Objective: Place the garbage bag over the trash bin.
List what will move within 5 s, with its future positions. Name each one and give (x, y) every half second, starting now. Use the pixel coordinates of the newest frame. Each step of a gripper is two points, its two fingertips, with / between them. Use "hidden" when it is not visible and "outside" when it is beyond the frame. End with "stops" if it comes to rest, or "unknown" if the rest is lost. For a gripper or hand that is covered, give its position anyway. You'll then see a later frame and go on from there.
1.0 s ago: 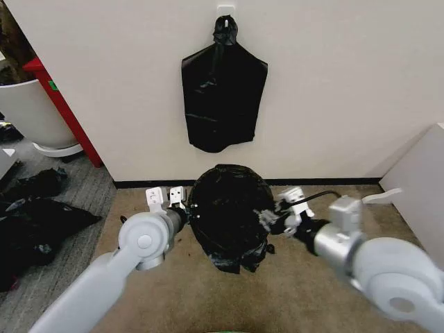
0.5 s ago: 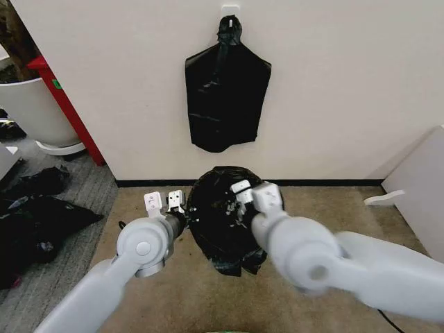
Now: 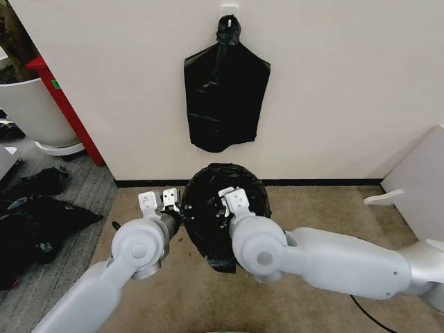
trash bin lined with black garbage bag: (226, 216) (228, 217) (230, 218) (233, 219) (236, 223) (238, 222) (235, 221) (231, 225) (226, 233) (223, 241) (223, 241)
robot's left gripper: (191, 205)/(192, 205) (193, 205)/(193, 205) (193, 205)/(193, 205) (195, 205)/(195, 205) (197, 209)/(197, 209) (198, 206)/(198, 206) (200, 210)/(200, 210) (193, 208)/(194, 208) (191, 224)/(191, 224) (188, 238)/(188, 238) (189, 244)/(189, 243)
robot's right gripper: (225, 206)/(225, 206) (228, 205)/(227, 205) (227, 203)/(227, 203) (229, 204)/(229, 204) (233, 204)/(233, 204) (234, 206)/(234, 206) (232, 204)/(232, 204) (222, 210)/(222, 210) (213, 207)/(213, 207) (241, 172)/(241, 173) (273, 164)/(267, 165)

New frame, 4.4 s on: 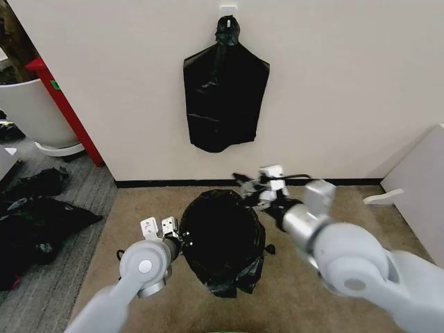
robot's left gripper: (188, 236)/(189, 235) (189, 243)/(189, 243) (187, 244)/(195, 241) (176, 242)/(197, 235) (168, 245)/(194, 237) (169, 243)/(193, 235) (176, 240)/(197, 233) (177, 232)/(198, 226) (136, 187)/(163, 189) (85, 188)/(120, 194) (102, 217)/(138, 221)
robot's right gripper: (236, 174)/(235, 174) (267, 162)/(265, 162) (294, 165)/(275, 167) (304, 174)/(274, 176) (305, 176)/(274, 177) (302, 178)/(271, 180) (298, 180)/(268, 183) (299, 181)/(269, 183) (324, 185)/(292, 186) (335, 210)/(299, 210) (336, 231)/(299, 230)

